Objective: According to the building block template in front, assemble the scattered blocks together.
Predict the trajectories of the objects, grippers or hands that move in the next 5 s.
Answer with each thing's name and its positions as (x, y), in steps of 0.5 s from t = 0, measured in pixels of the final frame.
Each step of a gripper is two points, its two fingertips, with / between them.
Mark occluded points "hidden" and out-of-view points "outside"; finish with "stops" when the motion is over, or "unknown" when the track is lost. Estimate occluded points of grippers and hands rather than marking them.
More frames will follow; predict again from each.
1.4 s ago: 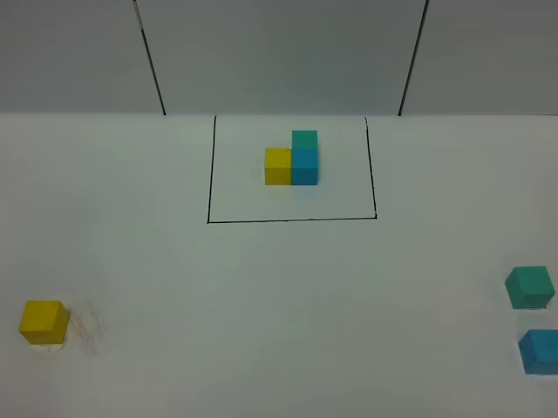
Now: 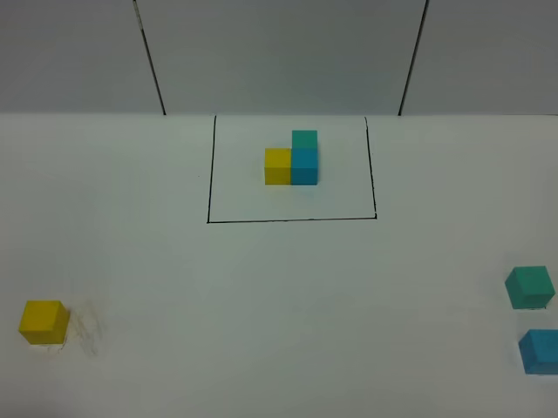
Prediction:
yellow block: (44, 322) (44, 322) (44, 322) (44, 322) (44, 322) (44, 322) (41, 317) (111, 303) (206, 254) (271, 298) (272, 305)
left gripper: outside outside outside (41, 302)/(3, 301) (48, 309)/(11, 309) (55, 316)/(19, 316) (58, 317)/(20, 317) (122, 310)/(98, 293) (211, 272)/(204, 246) (274, 315)/(275, 287) (274, 321)/(276, 293)

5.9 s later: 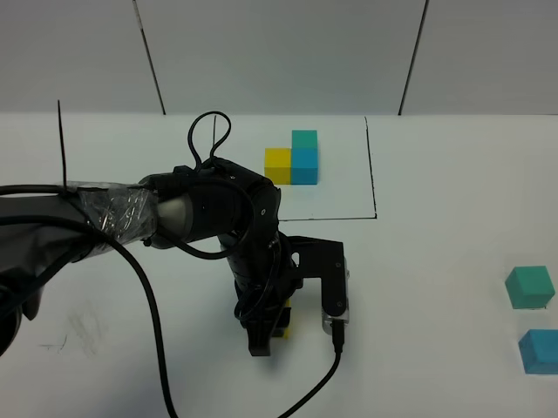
left gripper: (276, 333)/(277, 304) (276, 335)/(271, 287) (242, 273)/(220, 231) (72, 164)/(43, 148) outside outside outside outside outside outside outside

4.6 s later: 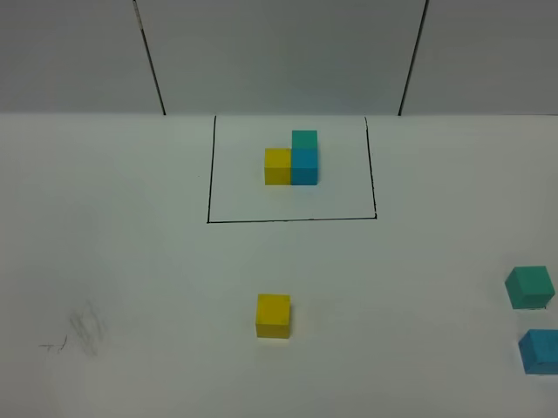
right gripper: outside outside outside outside outside (541, 315)/(556, 315) (523, 324)/(556, 324) (515, 343)/(556, 343) (520, 348)/(556, 348) (525, 353)/(556, 353) (526, 351)/(556, 351)

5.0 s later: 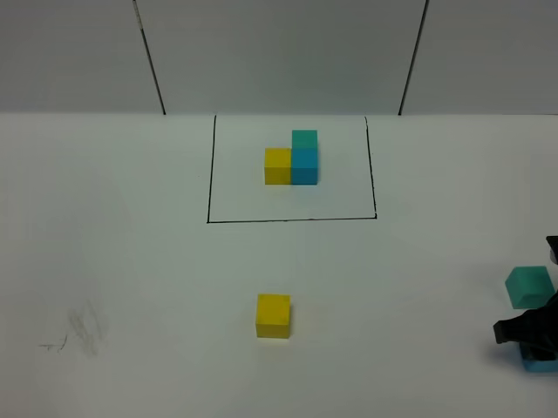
blue block: (543, 349) (536, 343) (462, 307) (403, 296) (350, 291) (328, 300) (314, 302) (312, 304) (310, 309) (307, 313) (307, 316)
right gripper: (526, 351)/(556, 351) (524, 352)/(550, 333) (454, 323)/(472, 296) (397, 313)/(407, 285) (345, 308)/(349, 279) (325, 318)/(326, 288) (311, 319)/(312, 289) (310, 322)/(310, 292) (308, 326)/(308, 296) (306, 330)/(306, 300) (306, 334)/(306, 304)

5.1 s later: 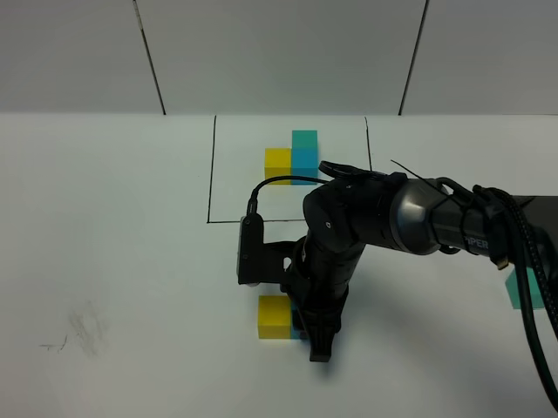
right gripper: (306, 335)/(306, 305) (306, 336)/(306, 305) (304, 343)/(306, 299) (303, 342)/(309, 286) (320, 281)/(344, 240) (408, 262)/(433, 237) (495, 242)/(522, 234) (524, 246)/(556, 245) (513, 266)/(556, 265) (503, 281)/(556, 280) (503, 276)/(554, 275)

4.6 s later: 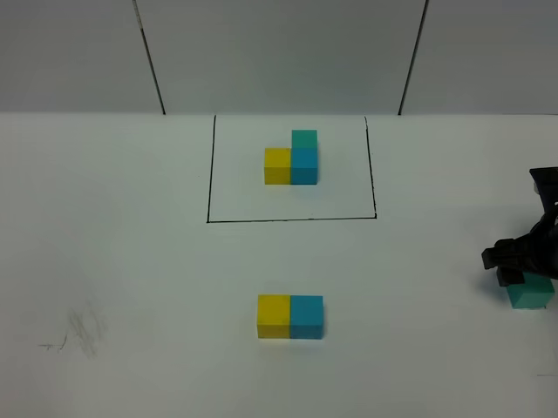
green block: (530, 287) (528, 279) (527, 270) (525, 262) (459, 250) (390, 238) (344, 237) (324, 249) (316, 260) (308, 267) (309, 270)
right gripper: (502, 282)/(556, 281) (503, 275)/(553, 275) (504, 268)/(549, 268) (505, 262)/(544, 262) (439, 249)/(479, 248) (370, 237)/(410, 235) (326, 236)/(363, 235) (306, 248)/(342, 248) (298, 260)/(335, 259) (289, 268)/(326, 267) (291, 271)/(327, 270)

